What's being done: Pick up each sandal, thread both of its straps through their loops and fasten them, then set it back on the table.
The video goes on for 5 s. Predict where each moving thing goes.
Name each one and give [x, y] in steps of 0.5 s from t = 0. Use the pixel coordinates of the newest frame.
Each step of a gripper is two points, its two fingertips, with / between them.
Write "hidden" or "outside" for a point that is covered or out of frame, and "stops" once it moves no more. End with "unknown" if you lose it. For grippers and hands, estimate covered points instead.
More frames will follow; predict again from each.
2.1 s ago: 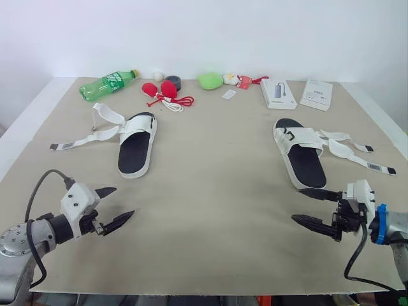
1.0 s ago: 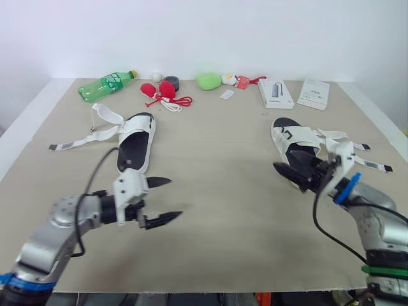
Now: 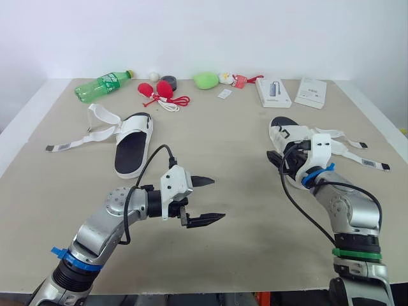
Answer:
white and black strap sandal: [296, 151] [294, 151] [265, 164] [243, 189] [240, 198] stops
left gripper: [215, 182]/[226, 214] [210, 171]/[224, 202] [200, 170]/[214, 200] [195, 179]/[205, 211] [193, 183]/[202, 216] [194, 190]/[198, 207] [196, 197]/[197, 201] [198, 200]/[200, 201] [200, 200]/[201, 201] stops
right gripper: [286, 146]/[266, 152] [283, 143]/[272, 145] [257, 166]/[253, 168] [244, 201]/[242, 204] [246, 213]/[243, 217] [251, 197]/[254, 209] [244, 169]/[245, 177] [227, 148]/[224, 146] [217, 144]/[214, 143] [220, 139]/[217, 138] [218, 143]/[216, 142]

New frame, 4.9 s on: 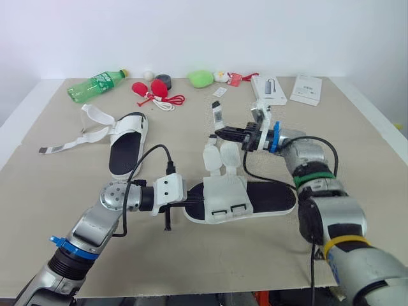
right gripper: [217, 132]/[214, 132] [224, 187]/[222, 185] [236, 202]/[227, 181] [247, 204]/[245, 196] [256, 204]/[273, 233] [242, 216]/[250, 245] [235, 222]/[237, 238] [233, 218]/[232, 220] [233, 182]/[231, 182] [238, 196]/[237, 198] [237, 201]/[235, 202]

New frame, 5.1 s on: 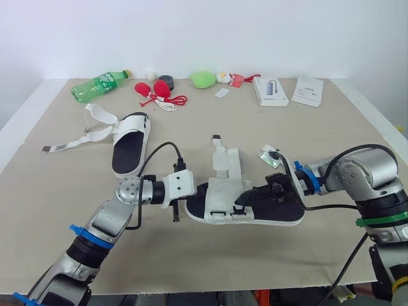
white and black strap sandal: [243, 201] [243, 202] [244, 204] [244, 205] [244, 205] [244, 205] [243, 205] [240, 198] [231, 184] stops
left gripper: [205, 194]/[207, 195] [206, 194]/[207, 195] [206, 193]/[207, 195] [207, 193]/[208, 194] [207, 193]/[208, 194] [207, 193]/[208, 194] [206, 194]/[207, 195] [204, 191]/[205, 193] [198, 174]/[199, 175] [199, 177]/[200, 178] [200, 177]/[201, 178]
right gripper: [237, 201]/[235, 203] [234, 196]/[231, 198] [231, 191]/[228, 193] [228, 186]/[225, 187] [231, 196]/[228, 198] [234, 206]/[231, 208] [250, 228]/[253, 242] [236, 223]/[237, 239] [226, 207]/[223, 218] [224, 213]/[222, 215] [234, 221]/[235, 233]

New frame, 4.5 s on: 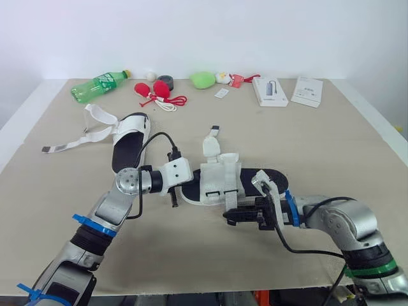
right gripper: [224, 213]/[222, 215] [234, 221]/[235, 233] [243, 229]/[248, 251] [252, 234]/[256, 253] [252, 231]/[241, 203] [232, 228]/[225, 211] [226, 209]/[223, 204] [221, 154]/[219, 155] [226, 156]/[224, 157] [222, 159]/[220, 160] [220, 154]/[218, 156]

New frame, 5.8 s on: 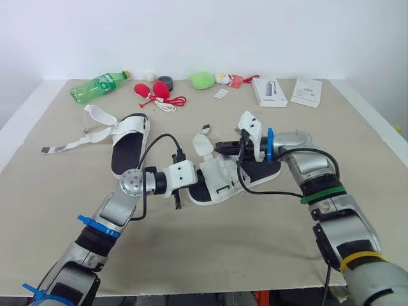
white and black strap sandal: [233, 176] [233, 177] [233, 185] [232, 202] stops
left gripper: [202, 180]/[203, 181] [202, 180]/[203, 182] [199, 180]/[200, 182] [198, 181]/[199, 182] [198, 184]/[199, 185] [198, 186]/[200, 187] [198, 186]/[200, 187] [198, 186]/[200, 187] [198, 186]/[200, 187] [198, 188]/[199, 189] [196, 190]/[197, 191]
right gripper: [216, 145]/[214, 149] [223, 150]/[222, 153] [233, 162]/[231, 165] [237, 179]/[235, 181] [233, 163]/[226, 156] [219, 148]/[211, 141] [218, 140]/[214, 137] [211, 150]/[209, 149] [204, 180]/[202, 178] [220, 205]/[209, 188] [231, 210]/[232, 222]

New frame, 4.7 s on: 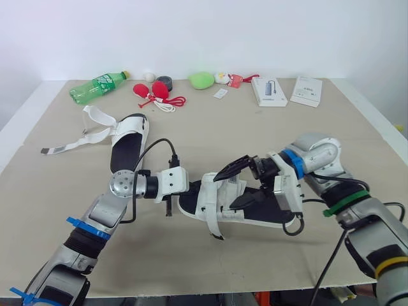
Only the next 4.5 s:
white and black strap sandal: [235, 201] [235, 201] [234, 197] [232, 189] [231, 187] stops
left gripper: [197, 189]/[198, 191] [196, 190]/[197, 191] [196, 185]/[197, 186] [197, 178]/[198, 180] stops
right gripper: [229, 207]/[213, 180] [233, 212]/[245, 249] [219, 221]/[221, 249] [209, 213]/[209, 235] [205, 209]/[203, 223] [204, 206]/[202, 208] [207, 191]/[205, 192] [209, 183]/[207, 184] [210, 188]/[208, 189] [205, 179]/[202, 180]

